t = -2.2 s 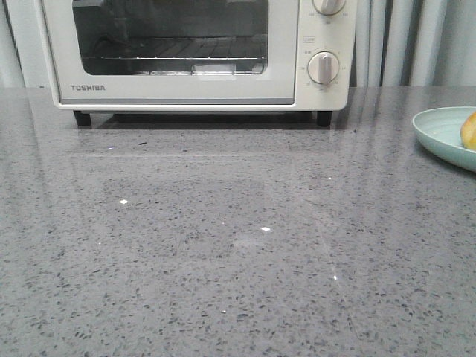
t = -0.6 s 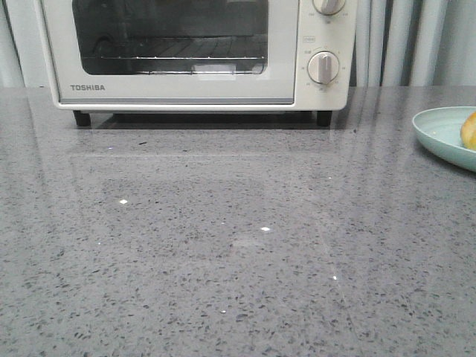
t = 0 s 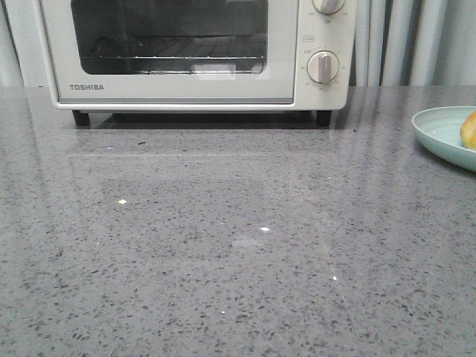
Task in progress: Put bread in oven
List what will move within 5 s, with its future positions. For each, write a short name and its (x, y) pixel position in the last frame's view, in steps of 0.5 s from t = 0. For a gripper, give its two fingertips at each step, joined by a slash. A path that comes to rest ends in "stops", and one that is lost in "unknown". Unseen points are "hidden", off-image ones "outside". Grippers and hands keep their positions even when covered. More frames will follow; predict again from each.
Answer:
oven door with glass window: (173, 46) (173, 46) (173, 46) (173, 46) (173, 46) (173, 46) (166, 88) (160, 130) stops

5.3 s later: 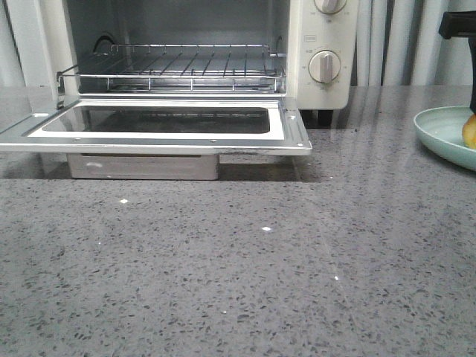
golden croissant bread: (472, 132) (472, 132) (473, 130) (417, 99) (346, 61) (276, 23) (227, 33) (220, 40) (201, 44) (195, 45) (193, 47)
right gripper: (473, 113)/(475, 113) outside outside outside outside outside (211, 14)/(224, 10) (205, 26)/(217, 21) (187, 32)/(200, 25) (182, 35)/(195, 27) (178, 37)/(192, 26)

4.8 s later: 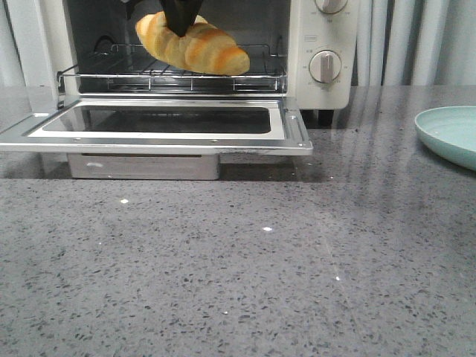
right gripper: (179, 36)/(192, 28) (175, 39)/(192, 25) (161, 27)/(182, 11) outside outside outside outside outside outside outside outside

